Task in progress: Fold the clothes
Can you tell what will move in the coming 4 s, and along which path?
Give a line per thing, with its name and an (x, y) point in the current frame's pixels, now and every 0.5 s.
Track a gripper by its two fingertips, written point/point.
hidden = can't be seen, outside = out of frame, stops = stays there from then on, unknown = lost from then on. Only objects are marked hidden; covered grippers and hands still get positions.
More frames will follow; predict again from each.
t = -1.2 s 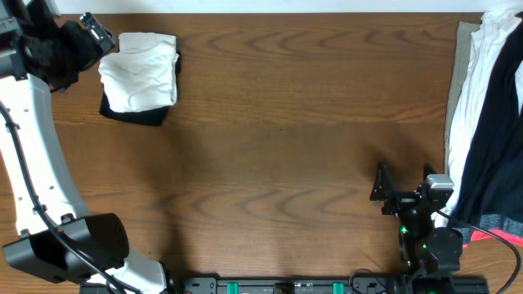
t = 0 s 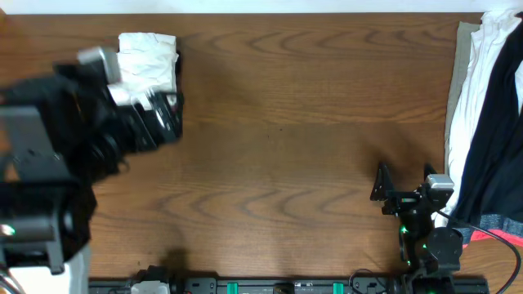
robot's left gripper: (137, 109)/(183, 100) (160, 183)/(199, 175) (168, 170)/(204, 167) (165, 171)/(202, 168) (159, 171)/(196, 168) (158, 166)/(198, 168) stops

